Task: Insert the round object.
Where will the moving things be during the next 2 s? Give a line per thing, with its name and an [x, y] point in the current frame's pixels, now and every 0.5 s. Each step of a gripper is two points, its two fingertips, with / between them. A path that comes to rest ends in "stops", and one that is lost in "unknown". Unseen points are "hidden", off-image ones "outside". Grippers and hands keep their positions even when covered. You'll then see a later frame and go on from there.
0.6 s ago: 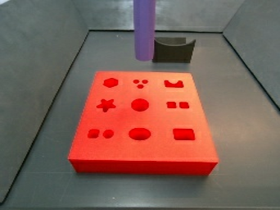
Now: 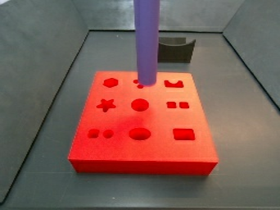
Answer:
purple cylinder peg: [147, 38] [143, 52] [141, 64] [140, 74] [138, 82]
gripper: outside [157, 15]/[130, 16] [151, 32]/[125, 32] [153, 41]/[129, 42] [145, 59]/[121, 61]

